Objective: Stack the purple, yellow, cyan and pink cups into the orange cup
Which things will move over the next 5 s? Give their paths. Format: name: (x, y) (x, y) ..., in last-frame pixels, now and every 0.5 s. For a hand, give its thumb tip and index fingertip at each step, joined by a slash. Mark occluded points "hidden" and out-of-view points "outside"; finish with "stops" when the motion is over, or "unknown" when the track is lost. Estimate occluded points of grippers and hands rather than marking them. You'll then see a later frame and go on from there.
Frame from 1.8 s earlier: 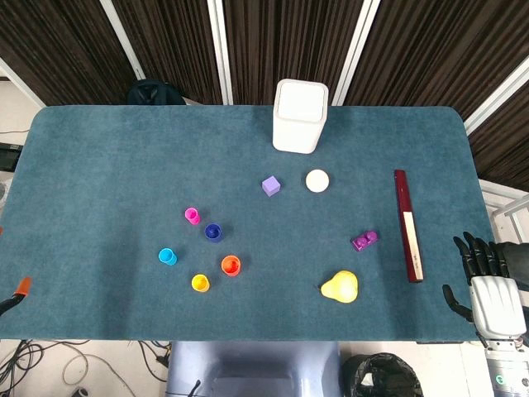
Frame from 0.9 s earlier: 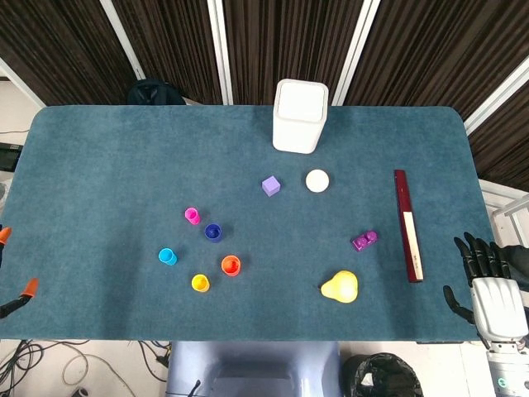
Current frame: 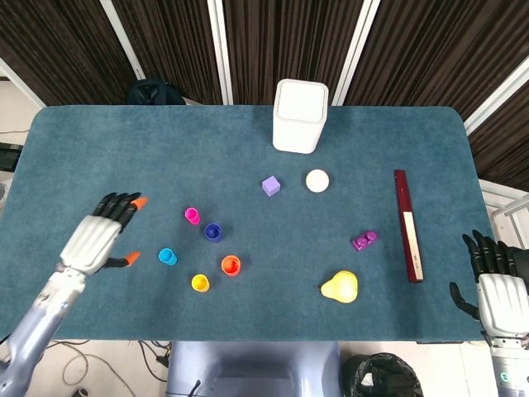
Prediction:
dark purple cup: (213, 232) (213, 232) (213, 232) (213, 232) (213, 232) (216, 231) (224, 233) (226, 247) (227, 258) (231, 262) (231, 264)
left robot hand: (138, 253)/(146, 199) (190, 238)/(207, 193) (207, 246)/(225, 207) (210, 244)/(225, 213) (212, 241)/(225, 219) (213, 238)/(225, 219) (220, 241)/(233, 221) (220, 255)/(235, 235) (222, 266)/(237, 247) (225, 269)/(242, 251) (222, 270)/(244, 243)
right robot hand: (452, 284)/(464, 236) (469, 278)/(484, 231) (475, 275)/(493, 229) (475, 275)/(493, 229) stops

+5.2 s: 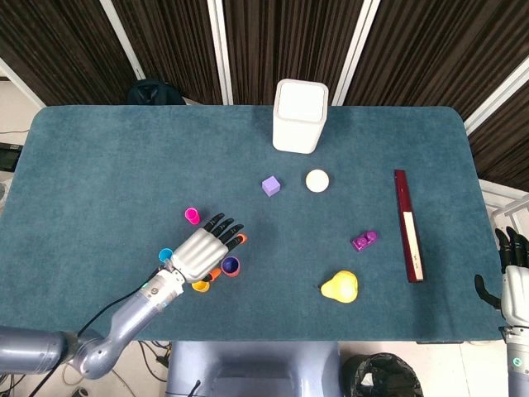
yellow cup: (200, 283) (200, 283) (200, 283) (200, 283) (199, 284) (201, 281) (219, 269) (228, 265) (226, 265) (230, 265) (231, 265)
left robot hand: (219, 270)/(245, 238) (185, 287)/(207, 256) (180, 293)/(203, 264) (182, 293)/(204, 267) (188, 291)/(206, 272) (193, 287)/(209, 270) (210, 276)/(226, 258) (219, 272)/(236, 254) (217, 272)/(234, 256) (212, 273)/(236, 245) (176, 272)/(195, 241)
right robot hand: (478, 276)/(497, 231) (474, 276)/(494, 231) (476, 276)/(495, 230) (478, 275)/(497, 229) (480, 275)/(501, 229) (481, 275)/(503, 229) (481, 275)/(503, 229) (484, 274)/(507, 229) (487, 274)/(510, 229) stops

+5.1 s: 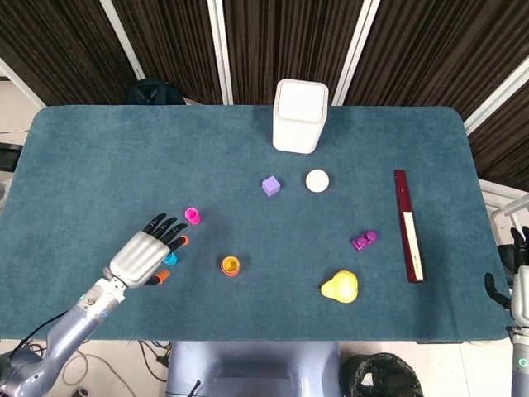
cyan cup: (168, 256) (168, 256) (168, 256) (168, 256) (172, 255) (189, 254) (215, 257) (226, 261) (229, 263) stops
left robot hand: (168, 271)/(186, 241) (161, 269)/(177, 242) (160, 268)/(174, 244) (160, 265)/(172, 245) (166, 262)/(177, 245) (182, 261)/(193, 244) (208, 264)/(219, 246) (219, 267)/(231, 250) (219, 268)/(235, 248) (215, 263)/(236, 234) (204, 245)/(222, 212)
right robot hand: (488, 275)/(512, 229) (489, 274)/(515, 229) (489, 275)/(515, 230) (489, 276)/(514, 230) (489, 276)/(514, 231) (491, 275)/(517, 231) (495, 275)/(524, 231) (498, 275)/(527, 231) (499, 275)/(527, 231) (498, 276)/(527, 231) (496, 276)/(524, 232)

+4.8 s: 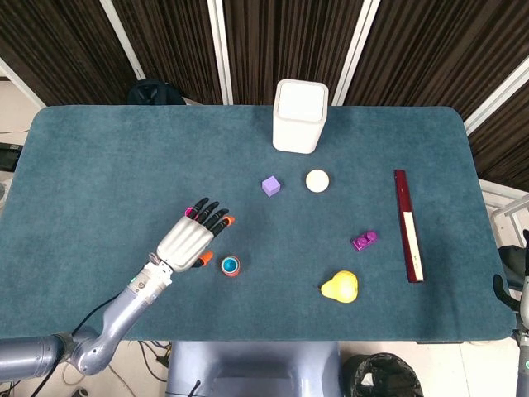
pink cup: (193, 216) (193, 216) (193, 216) (193, 216) (193, 216) (190, 216) (201, 213) (220, 236) (226, 254) (227, 261) (230, 264)
left robot hand: (212, 253)/(233, 219) (192, 232)/(204, 202) (189, 227)/(199, 199) (188, 224)/(197, 199) (189, 223)/(197, 204) (188, 223)/(196, 206) (200, 220)/(205, 204) (216, 243)/(224, 227) (221, 261)/(231, 245) (222, 268)/(233, 251) (219, 271)/(241, 239)

